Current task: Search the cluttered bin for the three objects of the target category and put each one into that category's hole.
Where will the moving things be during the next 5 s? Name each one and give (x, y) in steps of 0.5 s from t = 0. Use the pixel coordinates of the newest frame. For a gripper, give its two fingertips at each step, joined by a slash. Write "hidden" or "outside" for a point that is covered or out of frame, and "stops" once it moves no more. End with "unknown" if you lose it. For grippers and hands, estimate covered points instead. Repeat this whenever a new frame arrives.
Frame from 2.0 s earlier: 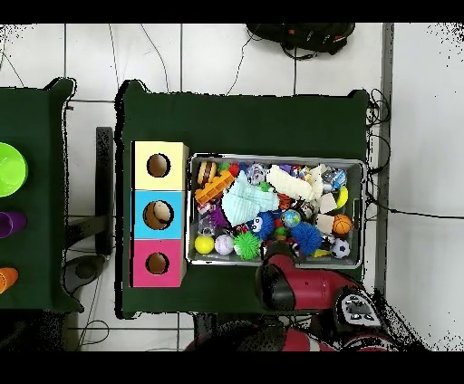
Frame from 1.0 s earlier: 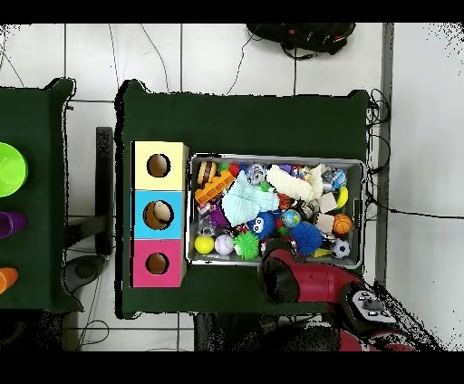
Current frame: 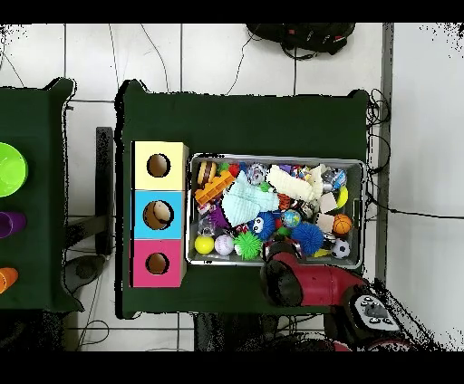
small orange plush animal: hidden hidden hidden (292, 250) (292, 251) (291, 251) (288, 250) (287, 249) (284, 249) (271, 249) (243, 242)
shiny silver ball: (270, 249) (270, 249) (270, 249) (271, 248) (271, 248) (271, 248) (269, 248) (269, 248) (267, 248) (262, 247) (281, 248)
robot gripper: (273, 242)/(290, 243) (272, 242)/(289, 243) (279, 244)/(297, 246) (288, 249)/(305, 250) (288, 249)/(306, 251) (287, 250)/(304, 253) (285, 249)/(299, 253) (282, 250)/(293, 254) (280, 251)/(290, 254) (267, 250)/(277, 253) (239, 242)/(249, 244)

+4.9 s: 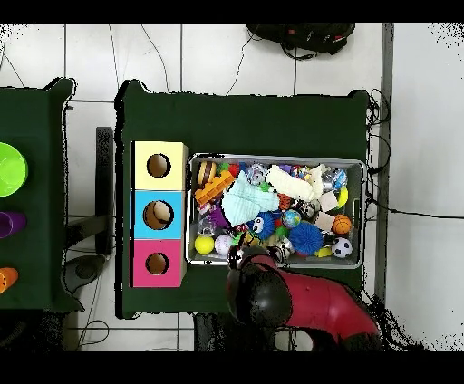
small orange plush animal: (250, 243) (217, 239) (175, 241) (153, 236) (161, 228) (162, 245) (164, 262) (169, 267) (158, 280) (152, 286) (156, 285)
robot gripper: (246, 243)/(256, 245) (212, 239)/(222, 241) (170, 241)/(180, 242) (148, 236)/(158, 238) (156, 228)/(166, 230) (156, 245)/(166, 247) (157, 262)/(167, 265) (162, 267)/(173, 270) (151, 280)/(162, 283) (145, 286)/(155, 289) (148, 285)/(159, 288)

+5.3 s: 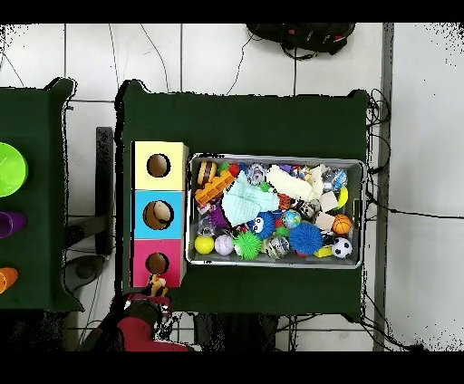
small orange plush animal: (158, 285) (152, 283) (148, 274) (148, 269) (150, 265) (157, 260) stops
robot gripper: (150, 284)/(161, 288) (144, 282)/(155, 285) (141, 273)/(152, 276) (140, 268)/(151, 271) (143, 264)/(154, 268) (150, 259)/(161, 264) (151, 253)/(169, 259) (160, 240)/(181, 247) (166, 234)/(187, 241) (165, 238)/(186, 245) (163, 249)/(184, 255)

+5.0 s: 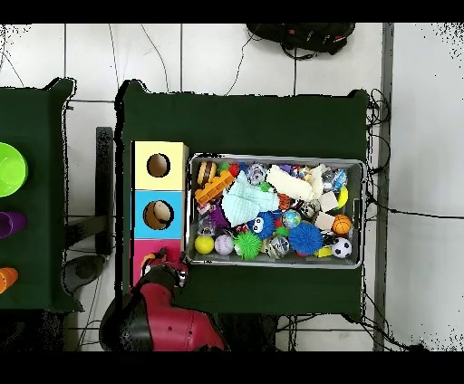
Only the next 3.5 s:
robot gripper: (163, 249)/(184, 255) (153, 264)/(174, 267) (153, 267)/(174, 266) (149, 272)/(171, 273) (149, 278)/(171, 282) (152, 282)/(173, 288) (152, 274)/(172, 280) (153, 267)/(170, 274)

